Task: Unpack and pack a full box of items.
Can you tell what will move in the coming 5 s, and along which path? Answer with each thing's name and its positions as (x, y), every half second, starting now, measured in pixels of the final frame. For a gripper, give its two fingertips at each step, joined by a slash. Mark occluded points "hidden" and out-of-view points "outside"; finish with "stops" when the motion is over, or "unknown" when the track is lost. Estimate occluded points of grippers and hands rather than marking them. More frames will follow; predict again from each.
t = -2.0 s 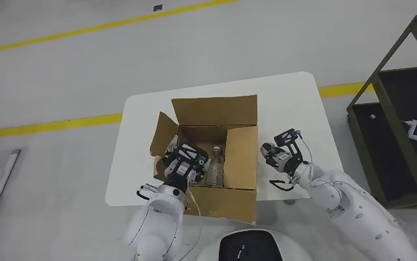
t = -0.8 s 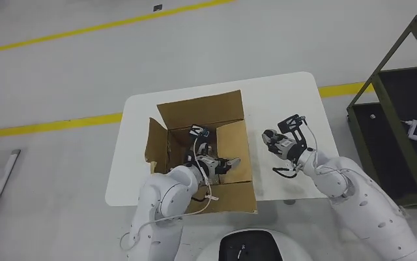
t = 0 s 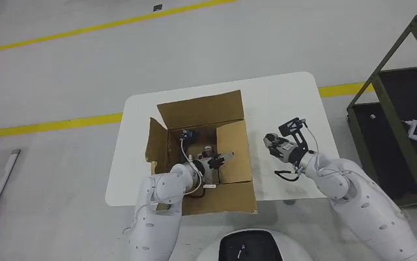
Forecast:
cardboard box: (204, 154) (204, 154) (204, 154) (205, 154) (207, 153) (207, 153) (207, 154) (211, 153) (215, 153) (219, 153) (220, 152)
clear plastic bottle: (209, 166) (209, 166) (209, 166) (209, 166) (209, 166) (209, 166) hidden hidden hidden (217, 164) (219, 163)
white spray bottle: (192, 170) (192, 170) (192, 170) hidden hidden hidden hidden hidden hidden (204, 168) (205, 167)
round metal flange: hidden hidden hidden (223, 170) hidden hidden (222, 169) (225, 169) (228, 168) (230, 167) (232, 167)
robot's left gripper: (205, 158)/(234, 154) (214, 165)/(239, 157) (223, 166)/(240, 152) (244, 159)/(268, 156) (265, 166)/(295, 173) (263, 167)/(293, 174) (219, 139)/(250, 140) (175, 134)/(207, 133) (174, 136)/(175, 136) (162, 135)/(163, 135) (153, 130)/(153, 130)
robot's right gripper: (263, 139)/(264, 139) (257, 146)/(257, 146) (252, 149)/(252, 148) (283, 122)/(290, 121) (290, 120)/(302, 119) (272, 130)/(273, 130) (277, 127)/(277, 127) (286, 127)/(286, 127) (286, 131)/(286, 131) (288, 131)/(288, 131) (291, 132)/(291, 132)

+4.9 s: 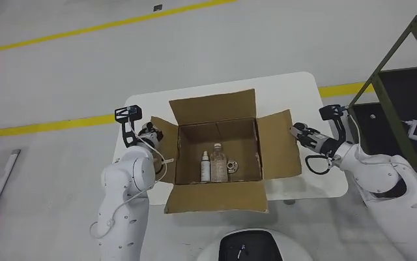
robot's left gripper: (154, 127)/(155, 127) (157, 135)/(157, 135) (164, 138)/(164, 138) (186, 135)/(217, 134) (187, 134)/(226, 138) (207, 150)/(242, 159) (208, 150)/(242, 160) (204, 161)/(237, 158) (206, 163)/(230, 161) (203, 163)/(228, 163) (208, 164)/(224, 164)
robot's right gripper: (290, 129)/(290, 129) (288, 135)/(288, 135) (289, 137)/(290, 137) (303, 119)/(328, 115) (305, 119)/(321, 114) (304, 118)/(304, 118) (295, 124)/(295, 124) (290, 125)/(290, 125) (291, 126)/(292, 125) (292, 127)/(292, 127) (284, 133)/(292, 130)

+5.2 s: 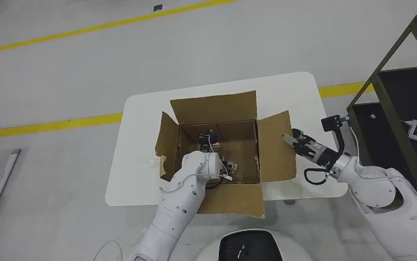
cardboard box: (219, 153) (222, 152) (241, 144) stops
clear plastic bottle: (217, 164) (222, 155) (214, 138) (170, 116) (160, 151) (159, 170) (162, 174) (165, 174) stops
round metal flange: (231, 168) (233, 167) (248, 161) stops
robot's left gripper: (209, 164)/(225, 163) (213, 156)/(229, 156) (206, 138)/(223, 137) (162, 116)/(181, 112) (139, 154)/(157, 150) (150, 172)/(166, 170) (153, 175)/(169, 174) (145, 171)/(179, 167) stops
robot's right gripper: (281, 136)/(287, 134) (283, 134)/(284, 134) (305, 126)/(305, 126) (305, 127)/(317, 127) (312, 123)/(331, 124) (313, 121)/(316, 121) (316, 120)/(317, 120) (324, 103)/(335, 102) (256, 123)/(256, 123) (245, 130)/(245, 130) (239, 138)/(239, 137)

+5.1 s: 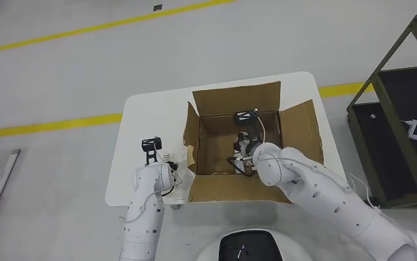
white spray bottle: (238, 159) (238, 159) hidden hidden hidden hidden hidden hidden hidden (318, 100) (331, 119)
robot's right gripper: (237, 139)/(237, 139) (237, 141)/(237, 141) (234, 149)/(234, 149) (229, 150)/(246, 147) (230, 156)/(246, 153) (227, 160)/(243, 157) (229, 160)/(239, 158) (216, 144)/(226, 144) (262, 113)/(270, 115) (271, 108)/(278, 112) (361, 109)/(372, 114)

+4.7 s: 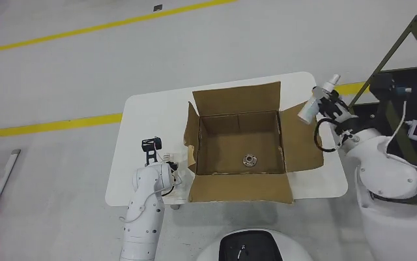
white spray bottle: (318, 100) (339, 132) (335, 156) (322, 168) (319, 172) (319, 173) hidden hidden (319, 173) stops
robot's right gripper: (314, 89)/(321, 95) (357, 130)/(369, 134) (324, 153)/(336, 155) (316, 162)/(327, 163) (304, 161)/(338, 163) (348, 106)/(381, 126) (295, 105)/(296, 105) (254, 138)/(254, 138) (250, 142)/(251, 142) (234, 152)/(244, 146) (236, 157)/(252, 148)

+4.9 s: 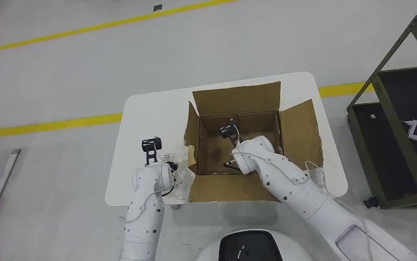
round metal flange: hidden hidden hidden hidden hidden hidden hidden hidden (231, 140) (232, 138) (252, 122)
robot's right gripper: (235, 155)/(252, 147) (239, 158)/(255, 150) (240, 161)/(255, 153) (240, 162)/(255, 154) (239, 159)/(252, 153) (240, 162)/(254, 155) (244, 157)/(247, 156) (237, 148)/(239, 147) (231, 135)/(234, 136) (232, 134)/(234, 135) (241, 119)/(242, 120)

